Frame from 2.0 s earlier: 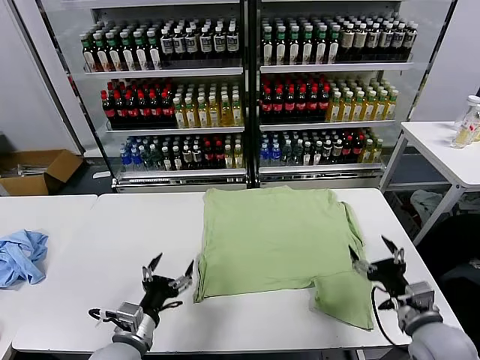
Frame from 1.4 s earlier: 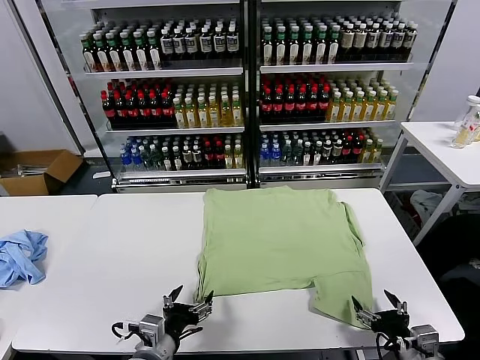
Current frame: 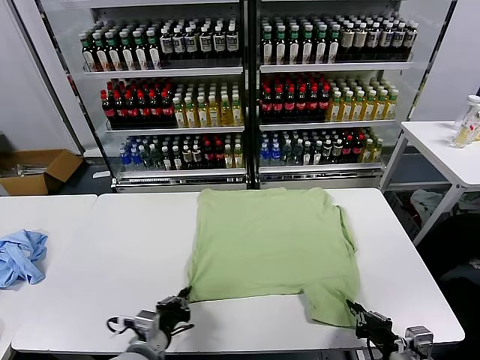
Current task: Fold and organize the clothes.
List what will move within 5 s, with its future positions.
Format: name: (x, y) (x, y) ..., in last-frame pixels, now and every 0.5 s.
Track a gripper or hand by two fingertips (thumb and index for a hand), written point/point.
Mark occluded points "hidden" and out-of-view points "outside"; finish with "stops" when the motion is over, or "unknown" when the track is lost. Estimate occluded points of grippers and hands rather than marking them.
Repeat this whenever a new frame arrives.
light green polo shirt: (275, 250) (261, 259) (258, 252) (256, 242) (256, 241) (256, 241) (257, 241) (252, 247) (245, 257) (238, 267) (236, 270)
robot's left gripper: (183, 286)/(184, 286) (165, 300)/(167, 300) (164, 272)/(165, 272) (168, 251)/(170, 251) (174, 243)/(178, 244) (157, 248)/(177, 249) (159, 269)/(186, 271) (171, 272)/(182, 273) (165, 277)/(167, 277) (142, 302)/(145, 302) (127, 278)/(148, 281)
robot's right gripper: (346, 303)/(344, 303) (348, 308)/(346, 309) (340, 268)/(338, 268) (327, 251)/(325, 251) (325, 247)/(319, 247) (342, 250)/(319, 253) (347, 267)/(320, 270) (338, 274)/(328, 275) (330, 280)/(329, 280) (323, 299)/(320, 299) (335, 282)/(314, 286)

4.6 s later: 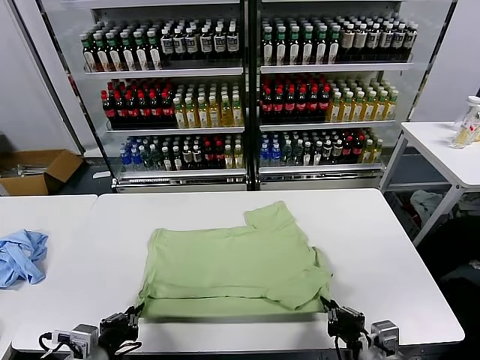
light green polo shirt: (237, 268) (236, 271) (235, 272) (235, 272) (235, 272) (235, 273) (235, 273) (236, 272) (235, 285) (235, 287) (235, 289)
robot's left gripper: (138, 303)/(144, 304) (127, 269)/(151, 273) (133, 237)/(160, 241) (142, 229)/(166, 232) (142, 227)/(162, 230) (153, 231)/(160, 232) (154, 229)/(155, 229) (152, 231)/(153, 231) (147, 252)/(148, 252) (149, 268)/(150, 269) (138, 262)/(148, 264)
robot's right gripper: (324, 301)/(318, 302) (334, 272)/(310, 277) (316, 222)/(289, 225) (301, 201)/(278, 202) (291, 204)/(270, 205) (281, 207)/(274, 208) (283, 202)/(281, 202) (297, 210)/(295, 210) (310, 239)/(308, 240) (312, 269)/(310, 269) (327, 271)/(312, 274)

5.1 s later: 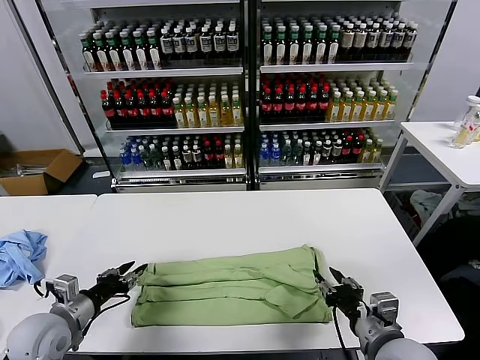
light green polo shirt: (235, 290) (235, 290) (225, 290) (212, 290) (177, 288) (190, 287) (197, 286) (197, 286) (189, 286) (154, 281) (118, 276)
robot's left gripper: (135, 262)/(148, 264) (131, 280)/(159, 278) (144, 284)/(157, 282) (117, 275)/(119, 275) (100, 255)/(102, 255) (191, 260)/(192, 259) (216, 252)/(224, 250) (153, 272)/(180, 269) (144, 283)/(167, 280) (156, 277)/(162, 277) (108, 259)/(109, 258)
robot's right gripper: (331, 271)/(312, 274) (341, 274)/(309, 278) (340, 274)/(308, 277) (343, 268)/(311, 272) (348, 265)/(315, 269) (350, 268)/(318, 271) (349, 266)/(317, 269) (348, 263)/(316, 267) stops

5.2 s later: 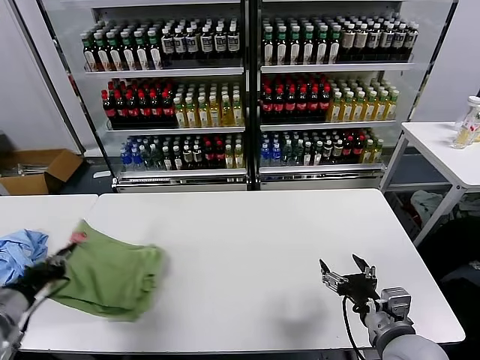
light green polo shirt: (104, 274) (88, 264) (149, 269) (186, 271) (197, 271) (197, 271) (195, 271) (217, 267) (240, 263) stops
human hand: outside outside outside outside outside (473, 257)/(469, 265) outside outside (448, 268)/(449, 275) stops
robot's left gripper: (75, 242)/(76, 242) (65, 222)/(67, 222) (186, 254)/(187, 254) (214, 230)/(222, 228) (146, 223)/(174, 223) (116, 225)/(151, 229) (110, 227)/(145, 231) (112, 224)/(146, 229) (120, 220)/(153, 226) (123, 216)/(157, 223) (127, 209)/(160, 217)
robot's right gripper: (352, 258)/(320, 262) (364, 259)/(331, 262) (364, 262)/(331, 265) (361, 257)/(328, 261) (295, 258)/(266, 263) (250, 263)/(226, 267) (240, 268)/(232, 269) (262, 247)/(260, 247) (290, 242)/(278, 245) (313, 224)/(285, 231) (334, 206)/(304, 214)

